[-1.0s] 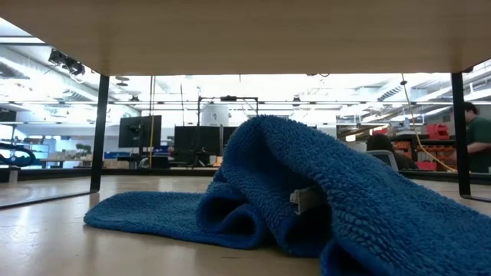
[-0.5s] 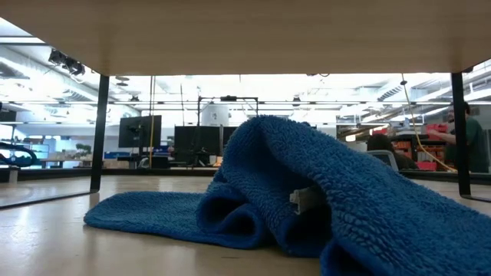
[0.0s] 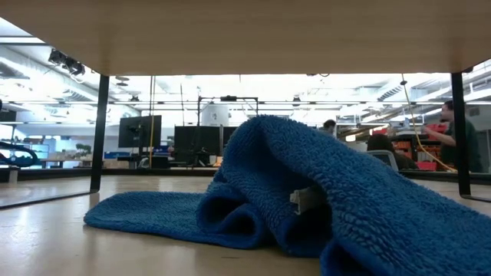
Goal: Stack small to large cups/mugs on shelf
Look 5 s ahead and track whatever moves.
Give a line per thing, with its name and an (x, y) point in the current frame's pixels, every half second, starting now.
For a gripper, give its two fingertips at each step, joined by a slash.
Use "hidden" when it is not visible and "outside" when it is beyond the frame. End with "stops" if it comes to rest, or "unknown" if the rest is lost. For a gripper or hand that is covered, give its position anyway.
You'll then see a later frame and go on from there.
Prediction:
left gripper: outside outside outside (125, 58)/(123, 55) (128, 70)/(125, 67) (131, 87)/(128, 84) (132, 98)/(130, 96) stops
right gripper: outside outside outside outside outside (373, 67)/(375, 62) (369, 94)/(371, 89) (367, 108)/(368, 103) stops

